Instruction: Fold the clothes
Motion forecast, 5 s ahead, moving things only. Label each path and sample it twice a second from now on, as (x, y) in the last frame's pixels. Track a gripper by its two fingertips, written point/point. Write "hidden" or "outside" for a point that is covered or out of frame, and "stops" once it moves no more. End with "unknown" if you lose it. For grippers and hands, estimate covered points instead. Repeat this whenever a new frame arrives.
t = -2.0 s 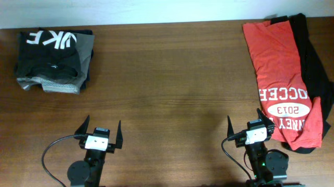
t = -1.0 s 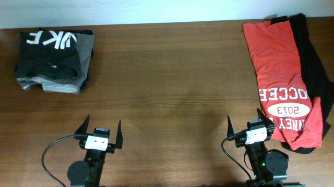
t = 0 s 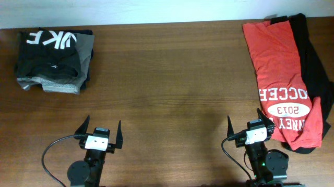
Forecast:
red soccer T-shirt: (283, 84) (283, 84) (283, 84) (283, 84) (283, 84) (283, 84) (283, 84) (283, 84) (283, 84) (275, 74) (222, 81)
robot's left gripper: (89, 117)/(118, 121) (90, 116)/(118, 121) (97, 115)/(125, 123) (94, 92)/(122, 100) (102, 66)/(127, 70) (126, 68)/(146, 74) (133, 67)/(153, 74) (133, 67)/(153, 75) (133, 67)/(153, 75) (130, 63)/(150, 71) (74, 45)/(101, 48)
robot's right gripper: (229, 116)/(257, 109) (230, 116)/(258, 109) (232, 113)/(261, 105) (235, 98)/(266, 88) (223, 76)/(248, 67) (273, 74)/(294, 85) (304, 91)/(319, 105) (307, 102)/(317, 112) (314, 103)/(314, 103) (282, 67)/(282, 68) (184, 69)/(185, 69)

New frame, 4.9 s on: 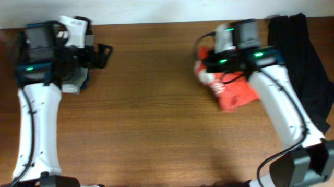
red soccer T-shirt: (228, 79) (195, 89) (191, 90) (191, 90) (191, 90) (191, 90) (191, 90) (191, 90) (191, 90) (187, 83) (190, 52)
robot's left gripper: (82, 45)/(108, 48) (69, 47)/(96, 48) (87, 48)/(112, 51) (125, 57)/(146, 67) (171, 72)/(185, 92) (185, 85)/(195, 106) (196, 102)/(202, 123) (197, 117)/(199, 124) (197, 119)/(197, 119) (177, 61)/(177, 61) (142, 13)/(142, 13)
robot's right gripper: (199, 63)/(200, 63) (153, 93)/(161, 90) (210, 74)/(224, 74) (239, 88)/(253, 92) (233, 91)/(245, 95) (232, 90)/(243, 94) (232, 88)/(241, 91) (232, 88)/(240, 90) (236, 90)/(236, 90) (247, 80)/(248, 80) (270, 39)/(270, 39)

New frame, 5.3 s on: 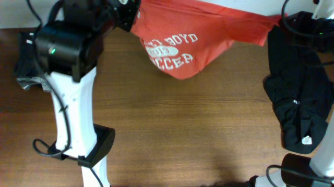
red soccer T-shirt: (192, 33) (199, 42) (204, 52) (203, 62) (189, 72) (164, 86) (170, 98) stops
robot's left gripper: outside outside outside outside (110, 14)/(110, 14) (75, 26)/(80, 27) (66, 26)/(81, 28) (95, 38)/(108, 43) (153, 78)/(160, 88) (140, 85)/(156, 93) (143, 96)/(158, 101)
robot's right gripper: (282, 22)/(282, 22) (294, 23)/(294, 23) outside (333, 45)/(333, 45) (256, 35)/(256, 35) (183, 50)/(183, 50) (146, 73)/(149, 71) (185, 51)/(197, 49) (225, 43)/(238, 45) (228, 44)/(242, 45) (230, 44)/(244, 45)

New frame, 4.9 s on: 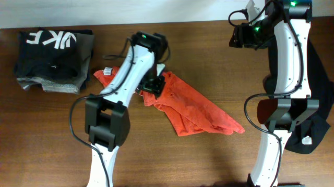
red soccer T-shirt: (170, 99) (170, 99) (168, 97) (159, 86) (156, 84) (156, 84) (156, 85) (157, 84) (166, 71) (174, 38) (193, 52)
robot's left gripper: (140, 93)/(156, 98) (143, 97)/(151, 99) (146, 89)/(146, 89) (116, 18)/(116, 18) (116, 16)/(116, 16) (117, 19)/(117, 19) (118, 23)/(118, 23) (118, 24)/(118, 24) (102, 10)/(102, 10) outside (30, 8)/(31, 8)
robot's right gripper: (230, 44)/(244, 45) (230, 44)/(244, 45) (230, 48)/(243, 49) (220, 45)/(235, 44) (202, 71)/(215, 69) (213, 91)/(226, 92) (211, 97)/(223, 98) (207, 97)/(209, 98) (237, 54)/(237, 54) (309, 9)/(309, 9) outside

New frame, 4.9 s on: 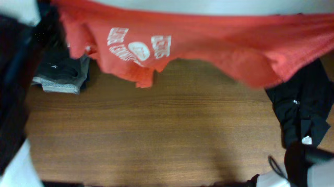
red soccer T-shirt: (193, 43) (191, 90) (188, 52) (181, 7) (180, 24) (187, 53) (184, 63) (183, 71) (186, 79) (186, 84) (188, 83)
robot's left gripper: outside (42, 2)/(43, 2) outside outside (92, 7)/(92, 7) (95, 45)/(95, 45) (96, 54)/(96, 54) (99, 84)/(100, 84) (102, 99)/(102, 99) (111, 106)/(111, 106) (114, 84)/(114, 84)
robot's right gripper: outside outside outside outside (287, 15)/(287, 15) (283, 30)/(283, 30) (281, 65)/(281, 65) (274, 97)/(274, 97) (270, 125)/(270, 125) (272, 129)/(272, 129) (271, 111)/(271, 111)

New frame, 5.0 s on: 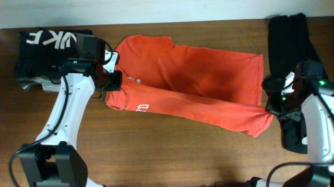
robot's left gripper: (114, 84)/(114, 84) (117, 88)/(117, 88) (115, 85)/(116, 85) (106, 84)/(121, 85) (103, 34)/(123, 36) (129, 20)/(146, 25) (133, 30)/(148, 35) (128, 33)/(143, 37) (130, 41)/(139, 43) (132, 35)/(132, 35) (133, 52)/(133, 52)
robot's right gripper: (271, 111)/(271, 111) (265, 100)/(265, 100) (259, 96)/(259, 96) (250, 95)/(266, 100) (265, 60)/(283, 64) (264, 63)/(283, 67) stops

